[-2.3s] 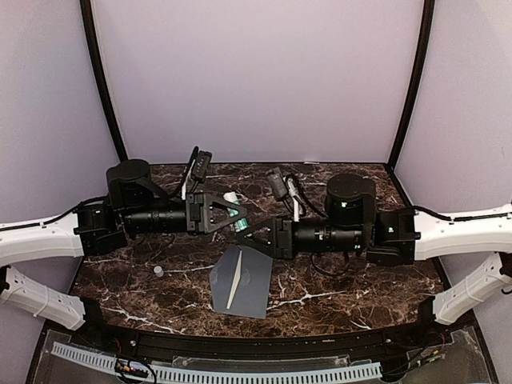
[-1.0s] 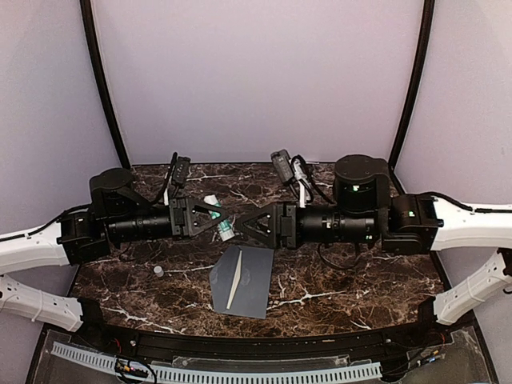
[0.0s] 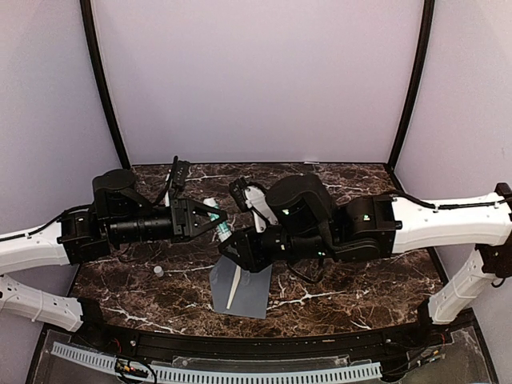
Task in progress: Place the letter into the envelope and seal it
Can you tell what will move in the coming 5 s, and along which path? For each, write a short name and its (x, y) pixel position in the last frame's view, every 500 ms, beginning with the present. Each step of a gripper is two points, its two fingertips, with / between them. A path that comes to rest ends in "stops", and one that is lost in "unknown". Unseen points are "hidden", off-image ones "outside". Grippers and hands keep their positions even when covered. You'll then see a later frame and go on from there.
green and white glue stick: (218, 221) (220, 222) (221, 222) (222, 220) (223, 216) (221, 211) (226, 220) (229, 223) (229, 224) (232, 221) (227, 216)
robot's left gripper: (223, 219)/(226, 216) (225, 221)/(228, 219) (226, 221)/(229, 218) (231, 219)/(231, 218) (233, 218)/(231, 218) (229, 207)/(229, 208) (229, 216)/(233, 214) (233, 223)/(237, 220) (233, 223)/(238, 221) (238, 221)/(239, 220) (237, 217)/(235, 218)
robot's right gripper: (220, 248)/(230, 244) (218, 247)/(230, 242) (220, 244)/(227, 241) (224, 242)/(228, 241) (228, 244)/(229, 245) (236, 233)/(238, 235) (227, 237)/(243, 232) (224, 248)/(241, 241) (227, 242)/(234, 239) (229, 240)/(234, 240) (228, 239)/(228, 239)

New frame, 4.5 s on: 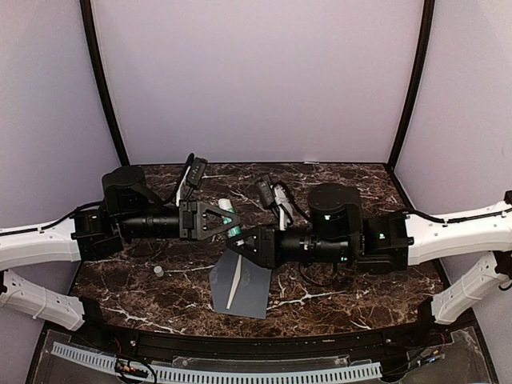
green and white glue stick: (232, 222) (228, 216) (217, 207) (221, 220) (225, 223) (223, 220) (221, 217) (219, 214) (219, 218) (219, 221) (219, 224)
robot's left gripper: (238, 221)/(239, 221) (237, 217)/(235, 218) (224, 205)/(225, 204) (226, 218)/(229, 216) (230, 223)/(233, 221) (232, 222)/(235, 221) (232, 214)/(231, 214) (229, 210)/(228, 210) (223, 219)/(226, 216) (222, 220)/(225, 217) (225, 224)/(228, 222)
robot's right gripper: (229, 241)/(234, 240) (228, 239)/(229, 239) (230, 229)/(238, 230) (219, 246)/(237, 242) (222, 243)/(233, 240) (227, 242)/(232, 241) (228, 233)/(229, 235) (226, 229)/(230, 233) (219, 246)/(236, 243) stops

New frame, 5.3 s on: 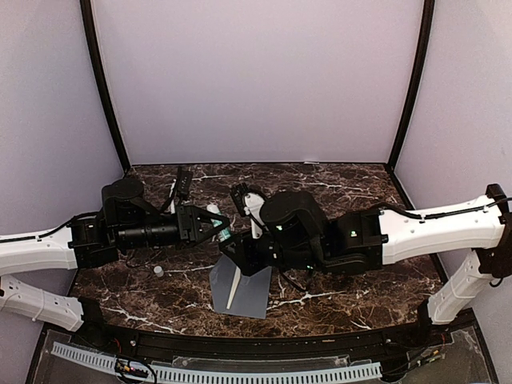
green and white glue stick: (221, 225) (222, 220) (223, 216) (218, 210) (220, 211) (225, 216) (226, 211) (224, 205) (217, 201) (214, 198) (214, 197)
robot's left gripper: (226, 225)/(229, 223) (233, 221)/(234, 220) (233, 216)/(230, 217) (226, 206)/(225, 205) (227, 210)/(229, 208) (232, 216)/(234, 214) (236, 213)/(237, 211) (235, 208)/(232, 208) (221, 192)/(220, 191) stops
robot's right gripper: (222, 246)/(228, 243) (225, 242)/(229, 242) (226, 240)/(226, 241) (239, 218)/(243, 222) (224, 237)/(240, 233) (225, 241)/(233, 239) (232, 238)/(235, 238) (247, 217)/(248, 220) (232, 224)/(239, 225) (218, 219)/(229, 220) (215, 212)/(222, 213)

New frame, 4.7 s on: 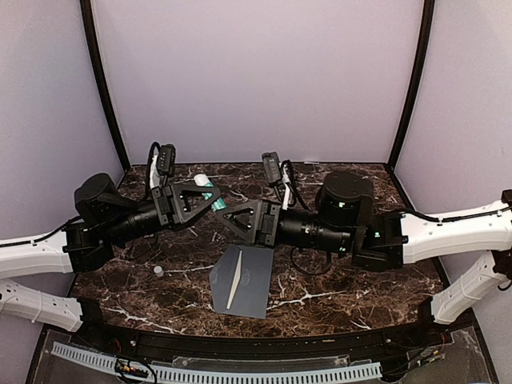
green and white glue stick: (214, 198) (214, 197) (220, 199) (235, 205) (249, 213) (252, 228) (249, 235) (248, 238) (247, 238) (248, 239) (244, 228)
robot's left gripper: (220, 194)/(220, 191) (222, 194)/(221, 191) (222, 197)/(221, 193) (222, 216)/(224, 206) (232, 223)/(235, 213) (240, 230)/(242, 219) (244, 233)/(245, 226) (246, 234)/(246, 230) (245, 236)/(246, 231) stops
robot's right gripper: (216, 215)/(225, 216) (214, 211)/(221, 212) (215, 210)/(219, 210) (242, 205)/(245, 205) (256, 227)/(258, 225) (260, 243)/(262, 240) (256, 249)/(259, 246) (255, 251)/(257, 248) (255, 252)/(257, 249) (256, 252)/(258, 249) (254, 245)/(261, 239)

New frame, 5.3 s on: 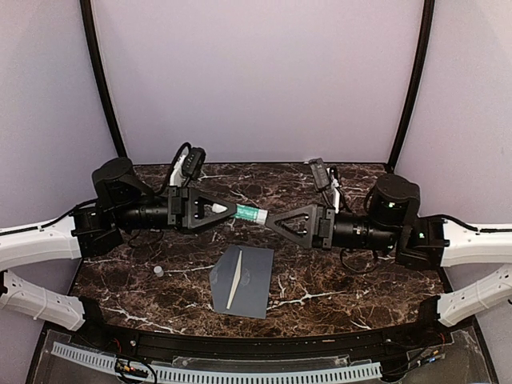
green and white glue stick: (240, 212) (238, 203) (238, 203) (238, 204) (249, 203) (274, 221) (277, 250) (271, 271) (267, 281) (260, 284) (254, 285)
robot's left gripper: (236, 211)/(235, 208) (235, 202)/(233, 199) (235, 203)/(233, 200) (235, 203)/(233, 201) (236, 211)/(236, 203) (204, 230)/(219, 225) (204, 242)/(223, 243) (221, 256)/(231, 260) (224, 267)/(232, 270) stops
robot's right gripper: (267, 223)/(273, 223) (245, 205)/(250, 209) (238, 204)/(240, 206) (236, 204)/(237, 205) (242, 204)/(245, 205) (280, 219)/(285, 220) (269, 252)/(274, 252) (269, 273)/(275, 272) (255, 281)/(262, 280) (248, 283)/(254, 282) (248, 286)/(254, 285)

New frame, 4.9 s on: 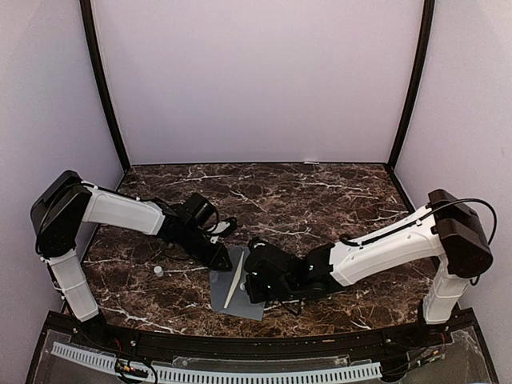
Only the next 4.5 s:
green and white glue stick: (254, 286) (253, 285) (253, 283) (254, 279) (254, 273) (254, 271) (253, 275) (252, 284) stops
robot's left gripper: (226, 267)/(231, 269) (227, 268)/(233, 270) (232, 274)/(237, 275) stops
robot's right gripper: (248, 285)/(254, 284) (246, 286)/(252, 284) (247, 284)/(253, 283) (249, 280)/(256, 280) (250, 274)/(256, 274) (249, 272)/(256, 272) (249, 278)/(255, 277) (249, 287)/(256, 286) stops

